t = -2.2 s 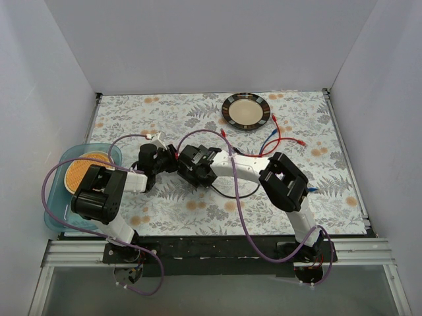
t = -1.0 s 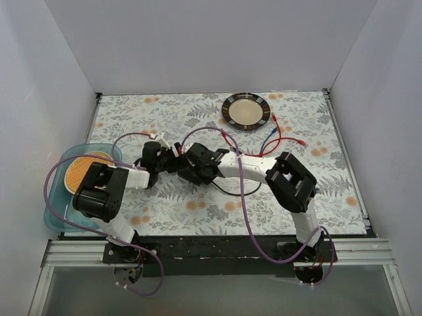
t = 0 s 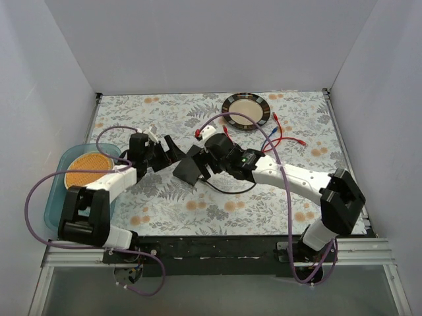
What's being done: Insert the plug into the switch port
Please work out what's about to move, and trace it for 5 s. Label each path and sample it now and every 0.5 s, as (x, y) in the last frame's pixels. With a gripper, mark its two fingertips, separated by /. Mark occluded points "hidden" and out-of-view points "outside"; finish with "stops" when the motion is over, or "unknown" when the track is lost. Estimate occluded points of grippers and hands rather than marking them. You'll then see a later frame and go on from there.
red ethernet cable: (258, 140) (258, 140) (258, 140) (258, 140) (258, 121) (257, 104) (248, 139) (241, 164) (237, 165) stops
robot's left gripper: (171, 163)/(186, 155) (172, 159)/(186, 151) (172, 158)/(187, 151) (172, 160)/(187, 153) (172, 160)/(187, 153) (175, 157)/(189, 150) (183, 149)/(193, 146) (198, 154)/(205, 153) (203, 153)/(209, 152) (204, 152)/(209, 152) (207, 152)/(209, 152)
robot's right gripper: (203, 168)/(221, 155) (225, 146)/(242, 138) (224, 140)/(233, 135) (231, 139)/(231, 139) (231, 127)/(231, 127) (244, 90)/(244, 90) (231, 162)/(231, 162) (224, 162)/(224, 162) (222, 164)/(222, 164) stops

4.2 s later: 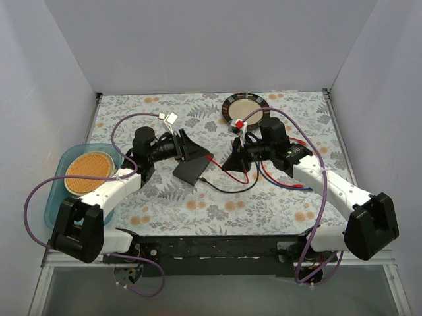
red ethernet cable: (236, 166) (235, 165) (233, 164) (232, 166) (228, 168) (227, 169) (226, 169) (228, 168) (237, 169) (245, 171) (244, 171)
robot's left gripper: (203, 152)/(209, 151) (205, 153)/(208, 153) (208, 152)/(209, 152) (207, 160)/(208, 160) (206, 162)/(206, 163) (207, 163)/(207, 165) (207, 164)/(207, 165) (207, 163)/(207, 165) (194, 145)/(204, 153) (194, 148)/(206, 154) (191, 148)/(204, 153)
robot's right gripper: (221, 167)/(221, 167) (222, 166)/(222, 166) (222, 166)/(222, 166) (216, 165)/(220, 153) (212, 165)/(213, 156) (207, 167)/(207, 165) (207, 168)/(208, 165) (208, 167)/(208, 167) (215, 166)/(215, 166) (221, 171)/(221, 171) (221, 173)/(221, 173)

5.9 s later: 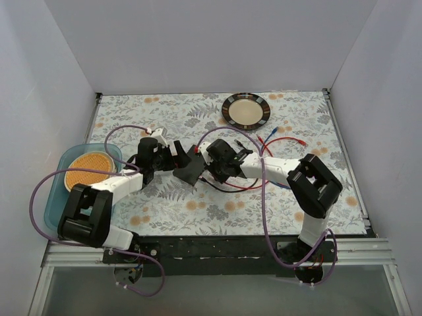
robot's left gripper: (173, 162)/(191, 159) (178, 165)/(187, 163) (179, 164)/(188, 162) (180, 163)/(188, 161) (181, 163)/(188, 161) (182, 163)/(189, 161) (182, 163)/(188, 162) (182, 163)/(187, 162) (183, 163)/(187, 162) (184, 161)/(188, 160) (186, 160)/(190, 159)
robot's right gripper: (217, 178)/(217, 178) (212, 174)/(212, 174) (212, 175)/(212, 175) (211, 176)/(211, 176) (210, 176)/(210, 176) (210, 175)/(210, 175) (210, 174)/(210, 174) stops

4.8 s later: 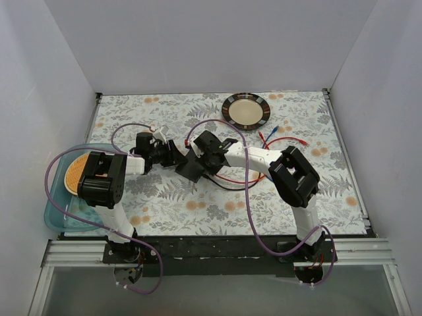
blue ethernet cable: (276, 168) (276, 168) (276, 168) (276, 168) (276, 168) (276, 168) (276, 168) (276, 168) (277, 168) (282, 165) (289, 115)
red ethernet cable: (278, 161) (278, 161) (278, 161) (278, 161) (278, 161) (278, 161) (278, 161) (278, 161) (279, 161) (285, 161) (286, 154)
robot's left gripper: (185, 161)/(189, 160) (187, 159)/(191, 158) (187, 158)/(191, 157) (179, 161)/(191, 158) (172, 161)/(188, 156) (165, 146)/(182, 141) (163, 143)/(179, 136) stops
robot's right gripper: (210, 172)/(210, 172) (210, 170)/(210, 170) (210, 170)/(210, 170) (206, 171)/(206, 170) (198, 165)/(211, 154) (210, 159)/(229, 148) (242, 141)/(262, 138) (263, 124)/(276, 125) (271, 135)/(280, 136) (272, 133)/(272, 133) (291, 79)/(291, 79)

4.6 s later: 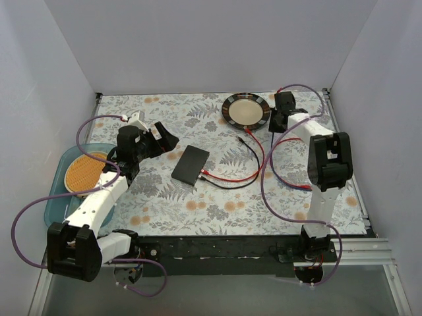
blue ethernet cable: (283, 165) (289, 111) (276, 158) (256, 186) (254, 186) (250, 189) (251, 186) (252, 184) (252, 185) (253, 184) (249, 183)
robot's left gripper: (160, 145)/(178, 138) (161, 144)/(179, 138) (171, 145)/(187, 143) (191, 161)/(198, 161) (209, 166)/(214, 168) (208, 163)/(213, 166) (208, 164)/(213, 167) (213, 164)/(217, 167) (217, 164)/(218, 165) (216, 164)/(217, 164) (213, 170)/(213, 172)
robot's right gripper: (274, 130)/(274, 130) (303, 73)/(303, 73) (259, 137)/(259, 137) (222, 174)/(222, 174) (220, 175)/(220, 175) (217, 183)/(217, 183) (221, 173)/(221, 173) (222, 169)/(222, 169) (221, 171)/(221, 171) (219, 176)/(225, 165) (218, 176)/(218, 162)

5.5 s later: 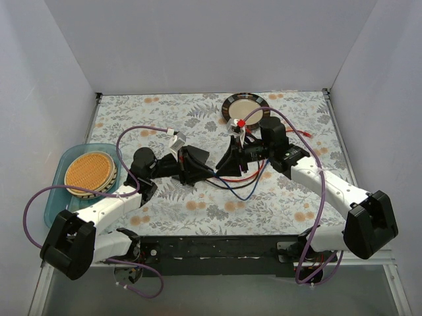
blue ethernet cable: (244, 182) (244, 182) (244, 182) (245, 182) (248, 181) (253, 181) (265, 180) (271, 181) (269, 180) (262, 174) (258, 171)
robot's left gripper: (214, 172)/(214, 173) (213, 172)/(214, 174) (213, 171)/(214, 173) (213, 170)/(213, 172) (210, 154)/(218, 166) (196, 141)/(211, 148) (196, 146)/(212, 151) (189, 146)/(207, 148) (167, 157)/(184, 151) (170, 164)/(186, 157) (174, 167)/(187, 161)
robot's right gripper: (215, 174)/(215, 168) (214, 174)/(214, 169) (214, 174)/(214, 173) (214, 175)/(214, 174) (216, 172)/(216, 172) (221, 172)/(221, 172) (228, 169)/(228, 169) (226, 167)/(226, 167) (219, 170)/(219, 170) (215, 165)/(215, 165) (213, 167)/(213, 167)

